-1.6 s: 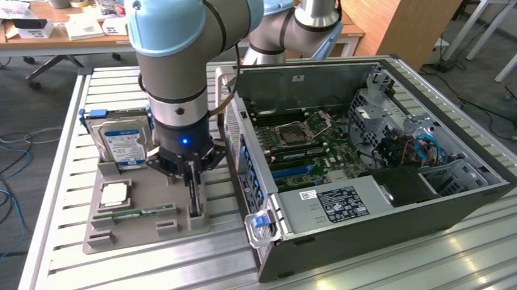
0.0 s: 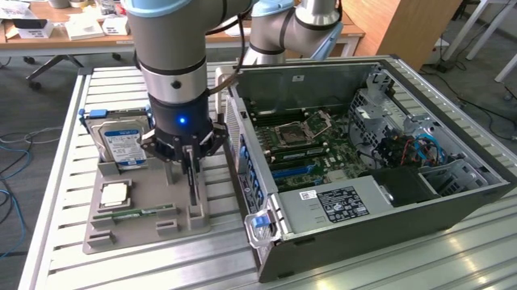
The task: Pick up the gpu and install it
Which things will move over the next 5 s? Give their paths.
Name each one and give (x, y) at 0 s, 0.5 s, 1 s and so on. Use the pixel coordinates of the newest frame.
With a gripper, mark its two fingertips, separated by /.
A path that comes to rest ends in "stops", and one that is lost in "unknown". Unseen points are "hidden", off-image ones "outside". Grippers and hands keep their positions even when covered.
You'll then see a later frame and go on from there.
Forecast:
black graphics card: (191, 169) (190, 165) (190, 161) (189, 158) (189, 154) (188, 151) (188, 148) (188, 145) (187, 142) (187, 139) (187, 136)
gripper: (196, 170)/(186, 172) (195, 166)/(185, 167) (195, 162)/(185, 164) (195, 159)/(184, 160) (194, 156)/(184, 157) (194, 153)/(184, 154) (194, 150)/(183, 151) (193, 147)/(183, 148) (193, 144)/(182, 145) (193, 141)/(182, 142) (192, 138)/(181, 139)

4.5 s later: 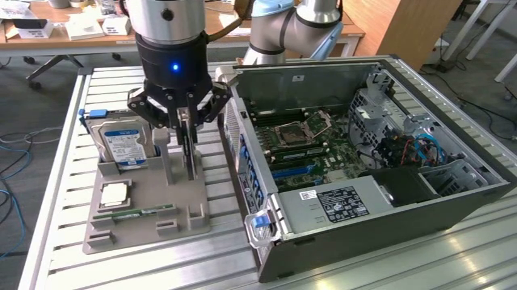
black graphics card: (187, 139) (187, 136) (186, 132) (186, 126) (185, 122) (185, 118) (184, 114) (183, 110) (183, 104) (182, 97) (182, 92)
gripper: (193, 141)/(182, 142) (192, 138)/(181, 139) (192, 134)/(181, 135) (192, 129)/(180, 130) (191, 124)/(180, 126) (191, 121)/(179, 122) (190, 117)/(179, 118) (190, 112)/(178, 114) (189, 106)/(177, 107) (189, 101)/(176, 102) (188, 97)/(176, 98)

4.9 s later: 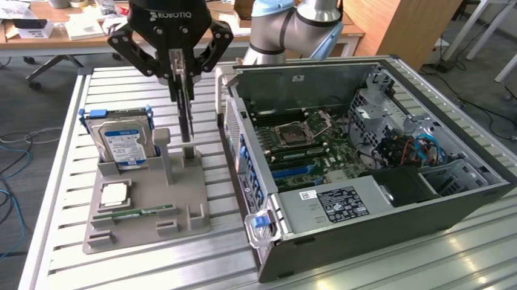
black graphics card: (182, 93) (181, 88) (181, 84) (180, 79) (180, 75) (179, 71) (179, 66) (178, 61) (177, 56) (177, 51) (176, 46)
gripper: (188, 98)/(176, 99) (188, 94)/(175, 95) (188, 90)/(175, 91) (187, 86)/(174, 87) (187, 83)/(174, 84) (187, 79)/(173, 80) (186, 75)/(173, 76) (186, 71)/(172, 72) (185, 67)/(172, 68) (185, 62)/(171, 63) (185, 58)/(170, 59)

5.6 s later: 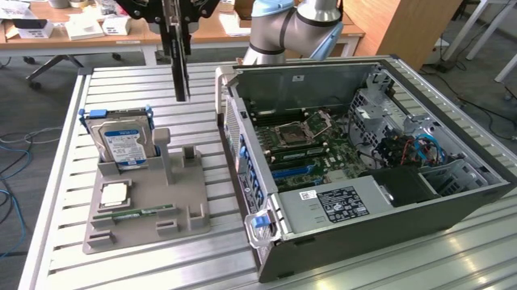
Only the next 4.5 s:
black graphics card: (176, 40) (176, 35) (175, 30) (175, 25) (174, 20) (174, 15) (173, 6) (172, 2) (179, 2) (200, 1)
gripper: (184, 53)/(170, 54) (184, 49)/(169, 50) (183, 45)/(168, 45) (183, 40)/(168, 40) (182, 34)/(167, 35) (182, 30)/(166, 30) (181, 22)/(165, 22) (181, 15)/(164, 15) (186, 15)/(170, 15) (205, 15)/(190, 15)

